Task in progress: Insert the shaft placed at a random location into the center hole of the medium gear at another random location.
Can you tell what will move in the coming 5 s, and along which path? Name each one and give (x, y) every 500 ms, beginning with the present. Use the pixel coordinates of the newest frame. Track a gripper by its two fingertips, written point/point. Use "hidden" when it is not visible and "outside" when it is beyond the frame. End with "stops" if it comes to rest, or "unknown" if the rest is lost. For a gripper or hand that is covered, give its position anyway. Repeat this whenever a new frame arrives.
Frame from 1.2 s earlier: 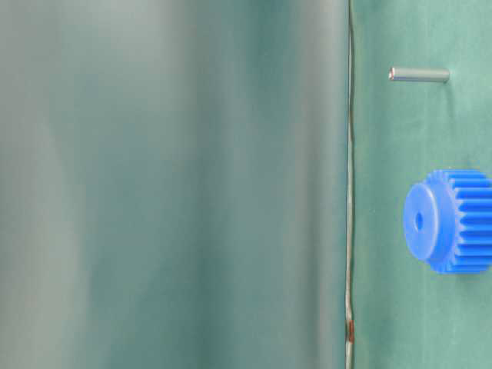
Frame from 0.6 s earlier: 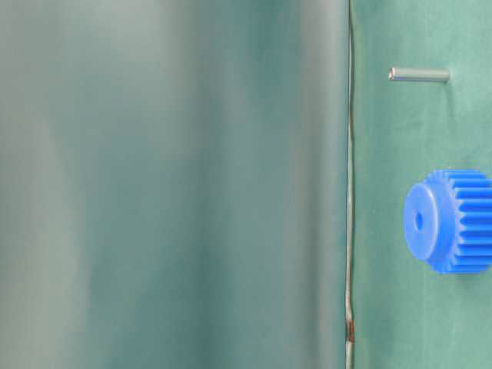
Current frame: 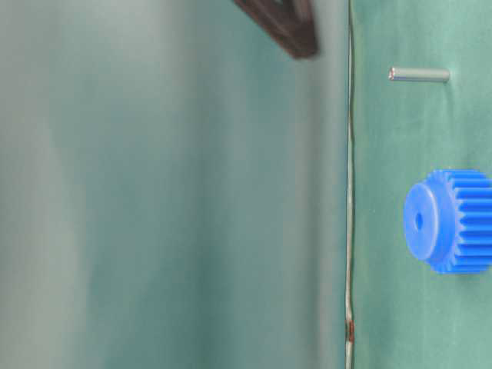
silver metal shaft: (419, 75) (419, 75) (418, 75) (416, 76) (362, 76) (339, 103) (350, 177) (361, 213) (387, 222) (387, 224) (382, 225)
black robot gripper: (314, 55)/(300, 58) (383, 76)/(360, 73) (404, 84)/(385, 79) (394, 84)/(386, 80) (338, 83)/(335, 81) (315, 111)/(311, 108) (323, 186)/(320, 184) (332, 222)/(329, 220) (360, 234)/(356, 232) (359, 237)/(356, 234) (355, 237)/(352, 234)

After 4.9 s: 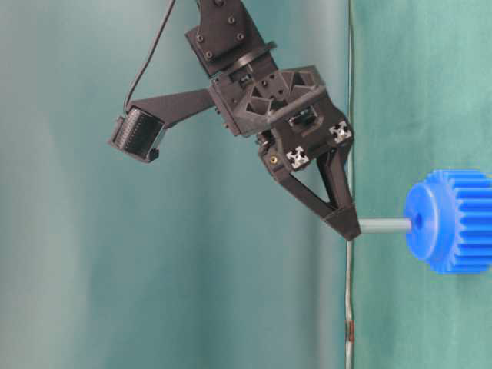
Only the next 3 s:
silver metal shaft: (381, 225) (386, 222) (391, 227) (391, 223) (385, 220) (396, 222) (420, 222)
black robot gripper: (354, 238)/(351, 235) (358, 233)/(355, 231) (364, 241)/(361, 239) (364, 235)/(361, 233) (358, 233)/(355, 231) (368, 234)/(365, 232) (393, 234)/(390, 231)

